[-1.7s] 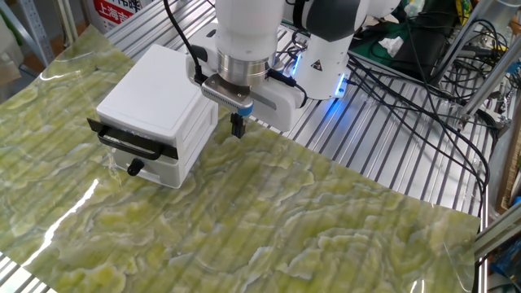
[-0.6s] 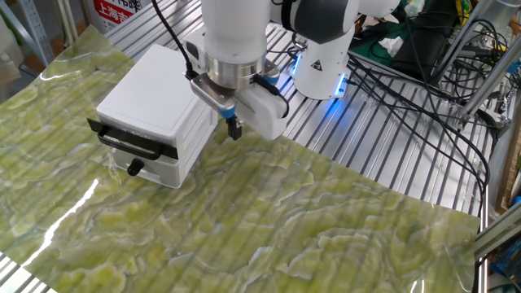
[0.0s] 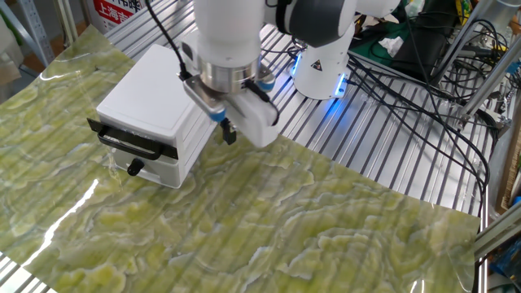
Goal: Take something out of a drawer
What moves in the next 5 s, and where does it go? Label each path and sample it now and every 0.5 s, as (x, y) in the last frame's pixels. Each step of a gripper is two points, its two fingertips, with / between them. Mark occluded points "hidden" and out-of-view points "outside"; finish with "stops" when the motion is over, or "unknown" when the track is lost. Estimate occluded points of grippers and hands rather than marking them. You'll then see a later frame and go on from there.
gripper: (227, 141)/(227, 141) (219, 142)/(219, 142) (204, 142)/(204, 142) (193, 142)/(193, 142) (185, 141)/(185, 141) (184, 141)/(184, 141) (184, 141)/(184, 141) (185, 141)/(185, 141) (185, 141)/(185, 141) (181, 144)/(181, 144) (168, 152)/(168, 152)

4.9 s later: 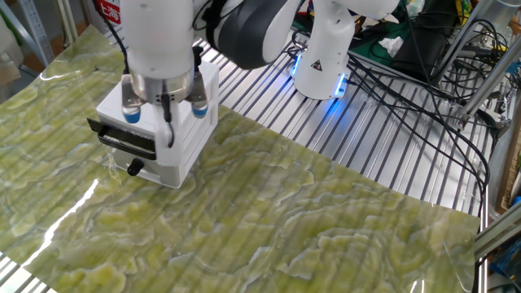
gripper: (169, 151)/(169, 151) (158, 154)/(158, 154) (138, 155)/(138, 155) (128, 157)/(128, 157) (121, 158)/(121, 158) (120, 158)/(120, 158) (120, 158)/(120, 158) (120, 158)/(120, 158) (126, 142)/(113, 175) (122, 146)/(103, 182) (119, 147)/(99, 183)

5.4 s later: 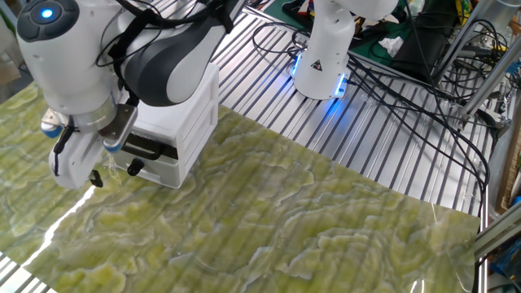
white drawer with black bar handle: (159, 105) (159, 105) (159, 105) (159, 105) (159, 105) (159, 105) (156, 108) (154, 112) (153, 114) (150, 117) (147, 122)
wooden block: hidden hidden hidden hidden hidden hidden hidden hidden (142, 127) (140, 130) (136, 136)
gripper: (119, 147)/(100, 183) (119, 147)/(101, 184) (118, 146)/(102, 184) (122, 146)/(107, 183) (125, 144)/(111, 181) (125, 148)/(112, 185) (122, 150)/(108, 188) (117, 153)/(103, 191) (117, 154)/(102, 192) (114, 158)/(99, 197) (108, 164)/(92, 203)

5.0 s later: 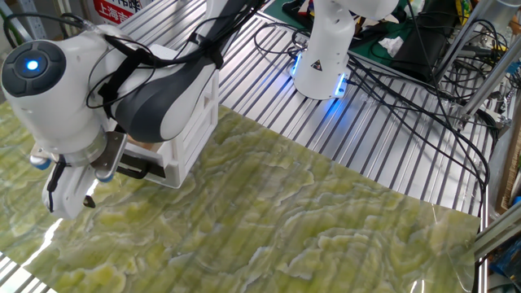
gripper: (108, 164)/(92, 203) (106, 168)/(89, 208) (103, 173)/(86, 213) (99, 177)/(81, 218) (97, 179)/(79, 220) (95, 180)/(77, 222) (91, 169)/(75, 212) (85, 157)/(79, 201) (85, 152)/(82, 195) (84, 138)/(92, 178) (85, 129)/(103, 165)

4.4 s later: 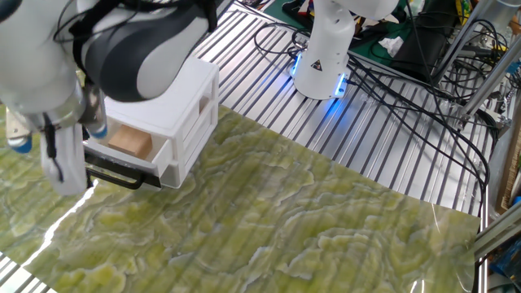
gripper: (84, 143)/(87, 185) (84, 131)/(99, 169) (87, 126)/(110, 159) (91, 122)/(122, 150) (95, 122)/(131, 144) (98, 123)/(134, 144) (100, 124)/(135, 144) (103, 129)/(137, 148) (106, 131)/(140, 150) stops

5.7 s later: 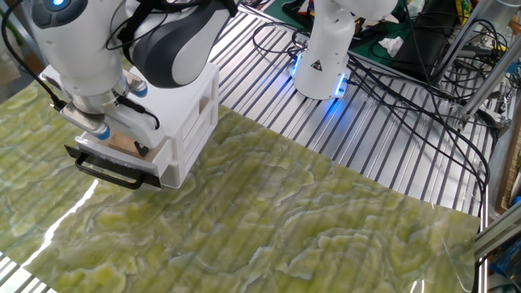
wooden block: (131, 144) (131, 144) (131, 144) (132, 141) (133, 140) (133, 140) (133, 140) (131, 141) (125, 141) (123, 139) (121, 140)
gripper: (109, 133)/(142, 152) (110, 133)/(144, 151) (110, 131)/(144, 148) (115, 130)/(148, 146) (116, 129)/(150, 146) (116, 129)/(150, 146) (116, 129)/(150, 146) (120, 133)/(141, 144) (115, 134)/(137, 146) (114, 131)/(135, 143) (111, 133)/(133, 146)

